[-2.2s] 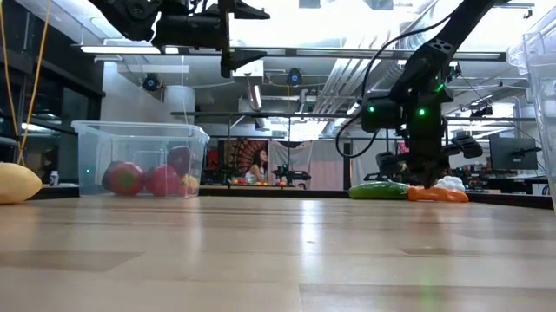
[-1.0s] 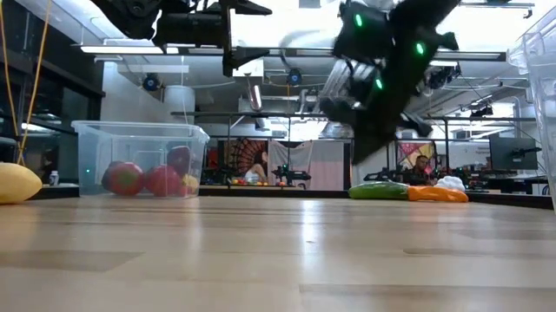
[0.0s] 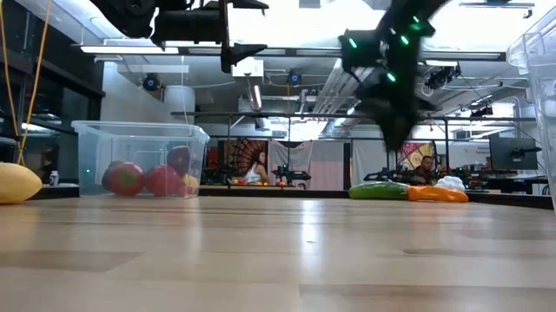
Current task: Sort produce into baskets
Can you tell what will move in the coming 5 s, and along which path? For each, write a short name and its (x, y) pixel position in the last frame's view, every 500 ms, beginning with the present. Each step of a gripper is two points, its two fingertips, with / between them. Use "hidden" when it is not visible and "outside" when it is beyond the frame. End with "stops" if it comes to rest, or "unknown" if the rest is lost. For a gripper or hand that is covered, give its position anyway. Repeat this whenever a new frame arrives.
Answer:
orange pepper: (438, 194) (438, 194) (438, 194) (438, 194) (426, 194) (416, 193) (411, 193) (386, 194) (362, 195) (344, 196) (336, 196)
robot's left gripper: (268, 45)/(269, 8) (256, 55)/(260, 22) (254, 55)/(258, 24) (254, 55)/(258, 24) (254, 55)/(258, 24) (254, 55)/(258, 23) (256, 54)/(260, 21) (257, 54)/(260, 21) (257, 54)/(260, 21) (262, 49)/(263, 12) (273, 22)/outside
robot's right gripper: (387, 153)/(395, 152) (413, 171)/(439, 167) (434, 170)/(444, 169) (440, 180)/(440, 180) (431, 188)/(431, 188) (413, 193)/(413, 193) (416, 176)/(416, 176) (422, 189)/(422, 189) (397, 193)/(397, 193) (334, 160)/(334, 160) (326, 100)/(328, 103)

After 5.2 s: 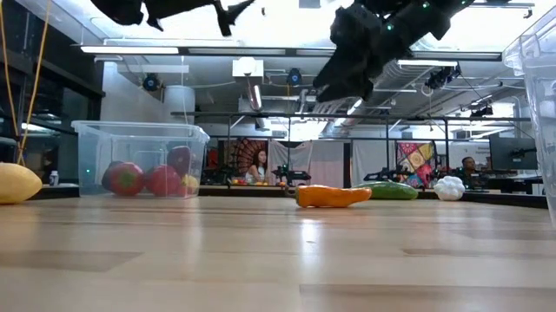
robot's right gripper: (314, 89)/(317, 102) (322, 168)/(319, 164) (326, 206)/(325, 198) (318, 135)/(319, 136) outside outside outside outside (354, 35)/(374, 60) (370, 148)/(393, 153) (376, 176)/(397, 179)

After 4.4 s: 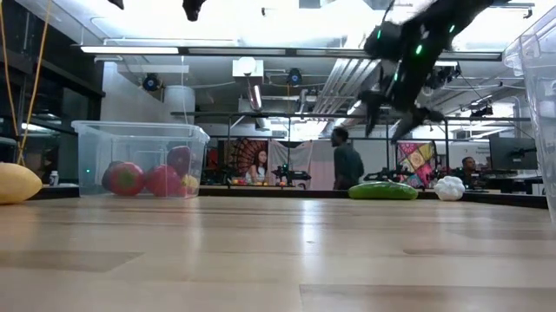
green cucumber: (383, 191) (383, 191) (383, 191) (380, 191) (386, 192) (406, 193) (416, 193) (419, 193) (415, 193) (430, 142) (450, 80)
robot's left gripper: outside outside outside outside (229, 5)/outside stops
robot's right gripper: (367, 136)/(390, 142) (375, 174)/(397, 177) (386, 176)/(396, 177) (391, 182)/(392, 182) (381, 187)/(381, 187) (364, 168)/(364, 168) (362, 86)/(363, 92) (383, 151)/(392, 150) (400, 172)/(411, 175) (407, 192)/(418, 197) (429, 184)/(430, 185)

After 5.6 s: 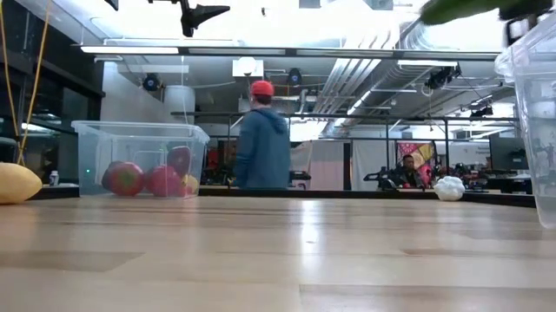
green cucumber: (473, 4) (509, 2) (550, 183) (549, 169) (548, 169) (545, 167) (541, 166) (540, 166) (540, 166) (540, 166) (535, 166)
white garlic bulb: (449, 188) (449, 188) (449, 188) (449, 188) (449, 188) (449, 188) (449, 188) (448, 188) (441, 188) (436, 188) (436, 188)
clear plastic vegetable bin: (537, 121) (537, 121) (537, 121) (537, 121) (536, 122) (533, 124) (529, 125) stops
robot's left gripper: (230, 7)/outside (230, 7)/outside (230, 7)/outside (230, 7)/outside (230, 8)/outside (230, 9)/outside (228, 21)/outside (226, 29)/outside stops
robot's right gripper: outside/(491, 13) outside outside (423, 81)/(451, 99) (435, 156)/(454, 159) (455, 162)/(455, 162) (452, 170)/(452, 170) (465, 174)/(465, 174) (452, 187)/(452, 187) (432, 145)/(432, 145) (440, 160)/(440, 160)

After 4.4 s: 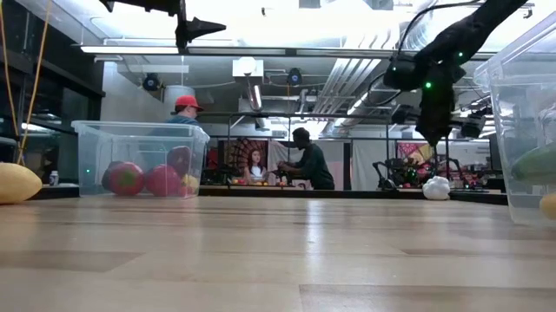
orange pepper: (551, 205) (548, 205) (541, 203) (539, 203) (539, 203) (534, 202) (526, 202) stops
green cucumber: (540, 166) (536, 166) (530, 167) (528, 167) (528, 167) (522, 167) (516, 167) stops
white garlic bulb: (436, 188) (436, 188) (436, 188) (436, 188) (436, 188) (436, 188) (436, 188) (415, 188) (389, 188) (372, 191) (365, 192)
clear plastic vegetable bin: (528, 126) (526, 127) (521, 127) (520, 127) stops
robot's left gripper: (226, 27)/outside (226, 28)/outside (226, 29)/outside (227, 27)/outside (223, 29)/outside (224, 30)/outside (221, 37)/outside (220, 41)/outside (220, 37)/outside (222, 36)/outside (228, 28)/outside
robot's right gripper: (434, 146)/(434, 146) (439, 159)/(439, 159) (432, 169)/(432, 169) (425, 176)/(425, 176) (435, 174)/(435, 174) (448, 174)/(448, 174) (442, 176)/(442, 176) (428, 181)/(428, 181) (391, 177)/(391, 177) (364, 172)/(364, 172) (334, 98)/(335, 98)

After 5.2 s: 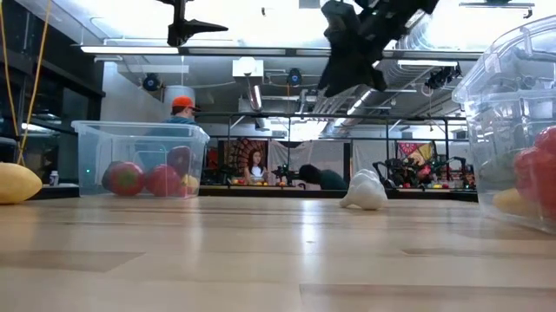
white garlic bulb: (365, 192) (365, 192) (365, 192) (361, 172) hidden hidden (553, 9) (553, 12) (543, 75) (532, 126) (517, 140)
robot's left gripper: (228, 29)/outside (229, 23)/outside (229, 22)/outside (229, 22)/outside (229, 26)/outside (228, 30)/outside (228, 29)/outside (228, 29)/outside (227, 30)/outside (234, 5)/outside (66, 103)/(80, 92)
robot's right gripper: (321, 91)/(326, 96) (327, 120)/(342, 137) (352, 183)/(367, 184) (365, 194)/(377, 192) (364, 65)/(369, 77) outside outside outside outside outside/(548, 30) (424, 35)/(439, 65)

